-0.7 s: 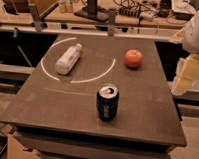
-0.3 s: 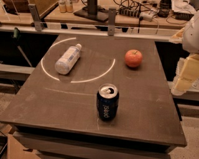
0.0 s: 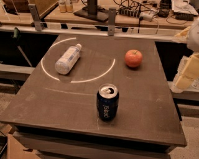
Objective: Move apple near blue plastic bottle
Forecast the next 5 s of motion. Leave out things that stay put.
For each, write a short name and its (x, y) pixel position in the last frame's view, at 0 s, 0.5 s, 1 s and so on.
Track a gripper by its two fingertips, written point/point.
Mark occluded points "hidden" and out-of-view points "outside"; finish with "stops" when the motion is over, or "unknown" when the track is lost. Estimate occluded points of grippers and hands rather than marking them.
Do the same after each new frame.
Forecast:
red apple: (133, 58) (133, 58) (133, 58) (133, 58) (133, 58) (133, 58) (133, 58) (133, 58) (127, 56) (117, 53) (104, 54)
robot gripper: (174, 91)/(173, 39) (174, 82)/(183, 38) (167, 74)/(184, 36) (163, 75)/(179, 38) (155, 75)/(170, 41) (146, 76)/(159, 44) (137, 76)/(147, 47) (130, 70)/(137, 50) (123, 64)/(128, 50) (113, 61)/(118, 47) (101, 62)/(105, 47)

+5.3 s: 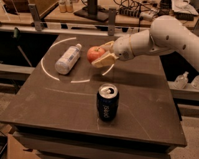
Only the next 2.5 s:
red apple: (96, 56) (90, 58) (84, 61) (80, 64) (79, 66) (80, 67)
robot gripper: (93, 64)/(97, 49) (87, 67)/(91, 51) (81, 70)/(85, 53) (76, 73)/(81, 57) (81, 77)/(88, 52) (86, 80)/(95, 45)

